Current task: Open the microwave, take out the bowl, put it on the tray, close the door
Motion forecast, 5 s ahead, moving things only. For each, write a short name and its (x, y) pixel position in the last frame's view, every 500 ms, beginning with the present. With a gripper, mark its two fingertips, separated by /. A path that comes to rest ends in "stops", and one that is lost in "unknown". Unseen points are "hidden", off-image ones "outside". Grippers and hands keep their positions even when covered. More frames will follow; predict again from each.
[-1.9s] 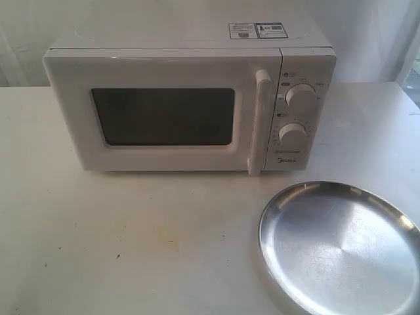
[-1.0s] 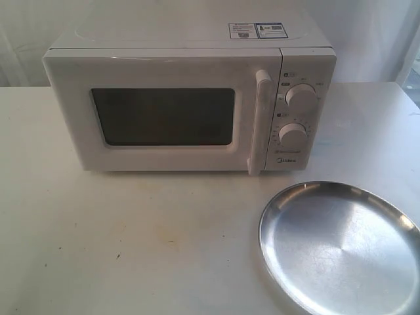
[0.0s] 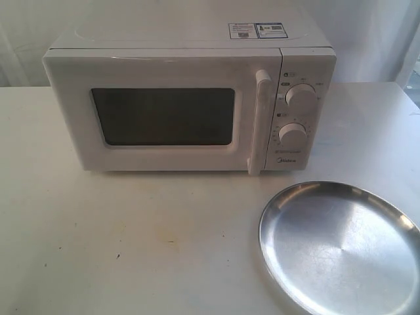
black robot gripper: outside (278, 121)/(281, 115) (270, 142)/(282, 128) (262, 150)/(279, 134) (257, 141)/(273, 128) (253, 133)/(268, 124) (256, 134)/(268, 124) (256, 134)/(267, 125) (255, 133)/(267, 124) (253, 133)/(265, 124) (252, 135)/(265, 124)

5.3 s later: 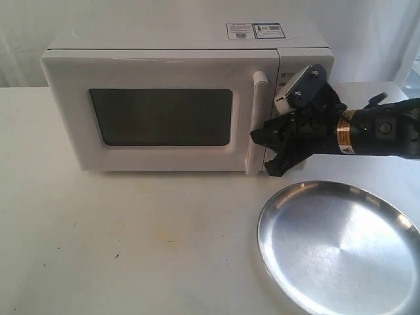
black robot gripper: (251, 136)/(264, 125) (209, 219)/(212, 213) (244, 175)/(247, 169) (272, 153)/(277, 145) (264, 152)/(277, 138) (254, 145)/(269, 130) (252, 145)/(264, 132) (255, 143)/(264, 132) (256, 136)/(265, 124) (255, 131)/(265, 120) (250, 139)/(262, 127)

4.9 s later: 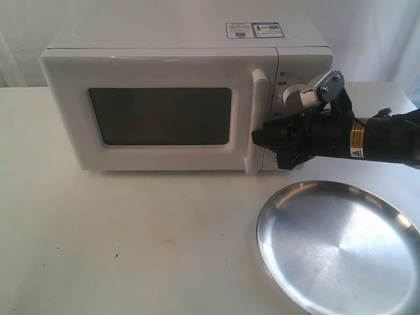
white microwave door: (161, 110) (159, 110) (159, 114) (159, 131) (162, 129) (164, 128) (164, 126) (164, 128) (137, 141) (93, 163) (49, 185)
black robot gripper: (253, 137)/(264, 126) (240, 145)/(258, 132) (237, 153)/(251, 140) (220, 181)/(225, 167) (229, 194)/(239, 172) (254, 191)/(263, 176) (269, 156)/(272, 151) (270, 116)/(274, 110) (248, 108)/(256, 98) (212, 121)/(226, 106) (175, 134)/(196, 115)

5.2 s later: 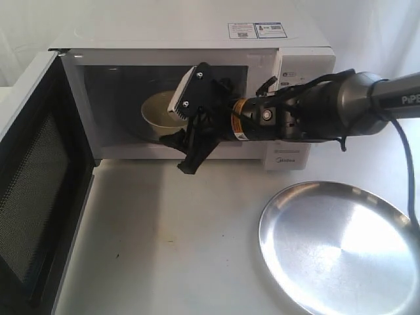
cream bowl: (169, 114) (170, 114) hidden (226, 139) hidden hidden hidden (360, 245) stops
black robot gripper: (160, 140)/(184, 118) (161, 132)/(178, 116) (164, 130)/(173, 118) (192, 144)/(199, 133) (278, 214)/(285, 205) (304, 245)/(322, 231) (224, 185)/(243, 171) (16, 67)/(25, 58) outside outside outside

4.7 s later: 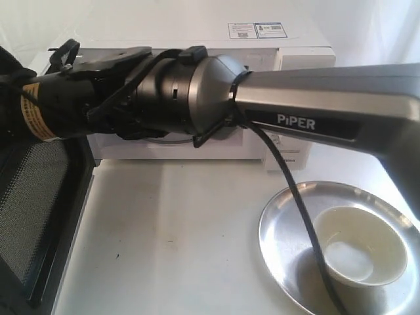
white microwave door: (31, 194) (35, 195) (32, 194) (80, 202) (149, 145) (163, 117) (164, 112) stops
black robot gripper: outside outside outside (9, 102)/(16, 96) (113, 105)/(119, 98) (204, 125)/(209, 119) (216, 117)/(221, 111) (198, 87)/(203, 81) (122, 16)/(130, 8) outside outside

